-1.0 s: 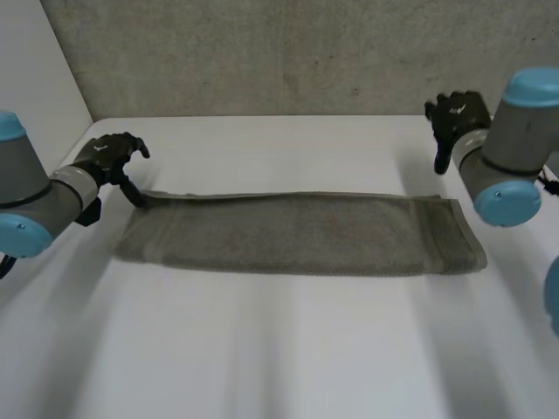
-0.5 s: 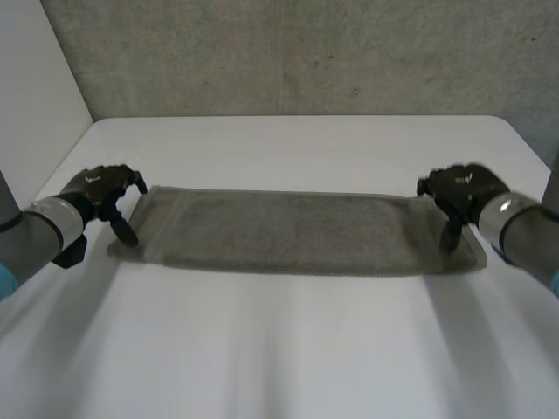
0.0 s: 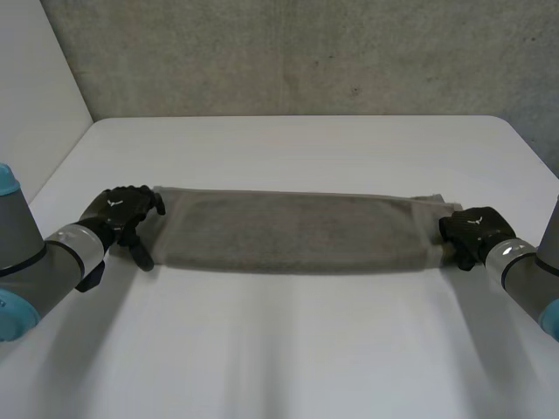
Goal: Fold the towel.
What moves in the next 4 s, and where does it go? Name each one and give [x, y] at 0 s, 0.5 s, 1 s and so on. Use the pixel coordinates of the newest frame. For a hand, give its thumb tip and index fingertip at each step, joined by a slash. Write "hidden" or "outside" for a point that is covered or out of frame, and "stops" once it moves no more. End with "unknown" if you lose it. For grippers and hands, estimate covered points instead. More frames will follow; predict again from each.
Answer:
gray towel: [299, 231] [374, 244] [286, 242] [288, 242] [324, 253] [316, 268] [294, 273] stops
left robot hand: [148, 267]/[162, 212] [141, 259]/[155, 204] [147, 261]/[161, 205] [186, 267]/[205, 210] [200, 242]/[217, 181] [205, 217]/[216, 152] [230, 256]/[240, 193] [247, 298]/[255, 235] [182, 214]/[185, 142]
right robot hand: [457, 261]/[444, 237] [548, 207]/[532, 179] [298, 243]/[278, 213] [351, 262]/[340, 234] [414, 268]/[405, 239] [346, 308]/[315, 256] [307, 322]/[273, 255] [353, 287]/[334, 213] [404, 201]/[399, 102]

